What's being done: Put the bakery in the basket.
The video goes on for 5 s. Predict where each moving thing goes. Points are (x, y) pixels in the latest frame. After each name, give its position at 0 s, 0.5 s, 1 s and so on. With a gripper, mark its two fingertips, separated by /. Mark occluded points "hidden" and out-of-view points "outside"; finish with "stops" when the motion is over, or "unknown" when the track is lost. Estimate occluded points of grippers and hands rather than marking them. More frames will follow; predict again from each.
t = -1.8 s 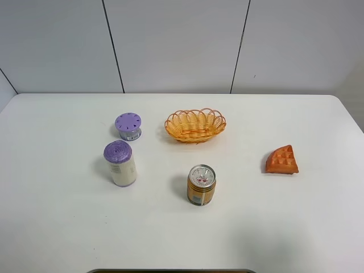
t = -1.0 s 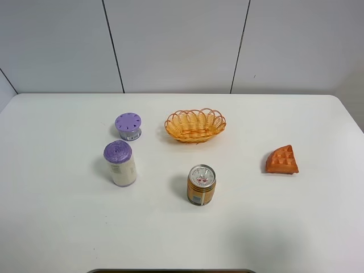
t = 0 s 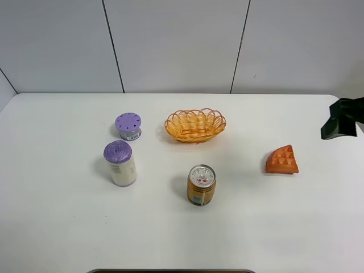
orange waffle wedge: (282, 161) (282, 161) (282, 161) (282, 161) (282, 161) (282, 161) (282, 161) (282, 161) (268, 137) (253, 112) (239, 87)
black gripper: (322, 139)/(363, 144) (301, 144)/(343, 149) (279, 150)/(321, 154) (270, 154)/(311, 158) (265, 158)/(305, 162) (261, 162)/(299, 166) (264, 166)/(298, 167) (264, 167)/(296, 167) (251, 142)/(283, 143) (237, 117)/(268, 117) (222, 92)/(254, 92)

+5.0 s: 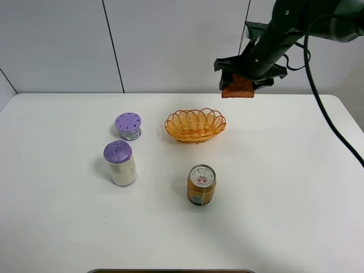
orange waffle wedge: (238, 85) (206, 109) (199, 121) (198, 125) stops
black gripper: (221, 90)/(253, 90) (191, 114)/(220, 112) (184, 124)/(212, 122) (189, 119)/(221, 116) (198, 105)/(237, 101) (257, 109)/(286, 109) (326, 117)/(342, 123) outside outside outside outside

